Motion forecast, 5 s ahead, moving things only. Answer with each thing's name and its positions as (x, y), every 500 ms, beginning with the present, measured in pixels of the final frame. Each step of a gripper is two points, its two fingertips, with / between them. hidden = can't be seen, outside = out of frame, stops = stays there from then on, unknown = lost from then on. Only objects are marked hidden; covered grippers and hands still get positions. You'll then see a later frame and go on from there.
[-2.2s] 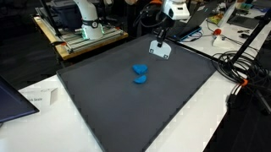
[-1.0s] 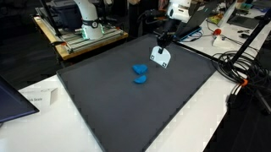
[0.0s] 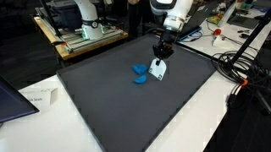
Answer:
white dough scraper: (158, 69) (156, 70) (155, 68) (154, 62) (151, 60) (147, 60) (146, 63) (149, 63) (152, 61) (154, 57) (156, 53)
gripper: (158, 65)/(159, 65) (157, 65)/(158, 65) (156, 64)/(157, 64) (156, 60)/(156, 60) (152, 53)/(153, 53) (149, 57)/(149, 58) (148, 59)/(148, 60) (150, 59)/(151, 59) (151, 58)/(152, 58) (153, 56)/(154, 56) (154, 52)/(154, 51)

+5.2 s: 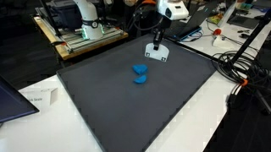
white dough scraper: (157, 52) (155, 50) (151, 52) (147, 54) (147, 56) (147, 60) (145, 64) (143, 66) (141, 65) (138, 64) (136, 60)
gripper: (155, 50)/(156, 49) (152, 48)/(153, 48) (149, 49)/(149, 48) (144, 54)/(144, 53) (144, 55)/(144, 54) (142, 59)/(142, 58) (140, 63)/(140, 62) (138, 64)/(138, 64) (136, 62)/(136, 61) (133, 61)/(134, 60) (133, 57)/(134, 56)

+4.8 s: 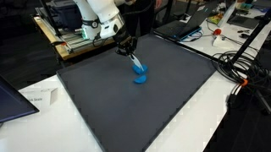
white dough scraper: (136, 62) (136, 57) (135, 54) (135, 50) (135, 52) (139, 54) (142, 57) (142, 59) (141, 62) stops
gripper: (133, 59)/(134, 58) (133, 54)/(134, 53) (133, 47)/(133, 47) (133, 47)/(134, 46) (134, 49)/(134, 49) (138, 50)/(138, 50) (141, 53)/(142, 53) (140, 57)/(141, 57) (140, 59)/(140, 59) stops

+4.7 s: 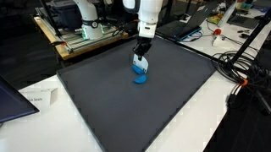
white dough scraper: (141, 63) (141, 64) (140, 64) (139, 64) (135, 64) (128, 63) (127, 57) (128, 49) (133, 43) (135, 41) (137, 46)
blue dough piece: (138, 70) (138, 70) (138, 70) (138, 70) (134, 70) (126, 71) stops
gripper: (140, 60)/(140, 60) (140, 60)/(141, 60) (139, 61)/(139, 61) (137, 62)/(137, 61) (133, 62)/(133, 62) (126, 61)/(126, 61) (126, 54)/(127, 53) (124, 45)/(125, 45) (130, 36)/(131, 36) (137, 35)/(137, 35) (138, 42)/(138, 42)

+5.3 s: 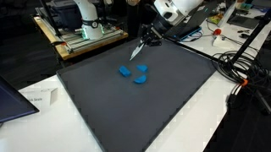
white dough scraper: (137, 50) (136, 56) (138, 57) (141, 56) (144, 56) (147, 56) (141, 53) (136, 51) (135, 48) (138, 44) (141, 42)
gripper: (139, 47)/(140, 48) (139, 54)/(140, 55) (140, 54)/(140, 54) (140, 54)/(140, 54) (146, 53)/(147, 54) (149, 53)/(149, 53) (142, 49)/(143, 50) (136, 46)/(136, 47) (134, 44)/(134, 44) (137, 39)/(137, 39) (138, 39)/(139, 38)

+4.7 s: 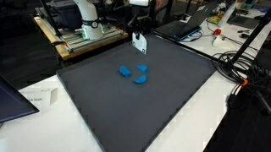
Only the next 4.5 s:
white dough scraper: (139, 43) (141, 42) (142, 42) (144, 38) (146, 39) (147, 44) (147, 49) (145, 52) (143, 54) (140, 56)
gripper: (137, 39)/(138, 39) (138, 39)/(139, 38) (139, 39)/(139, 39) (140, 36)/(140, 36) (143, 36)/(143, 36) (144, 43)/(144, 43) (144, 49)/(144, 48) (142, 53)/(143, 52) (140, 54)/(140, 54) (137, 55)/(137, 54)

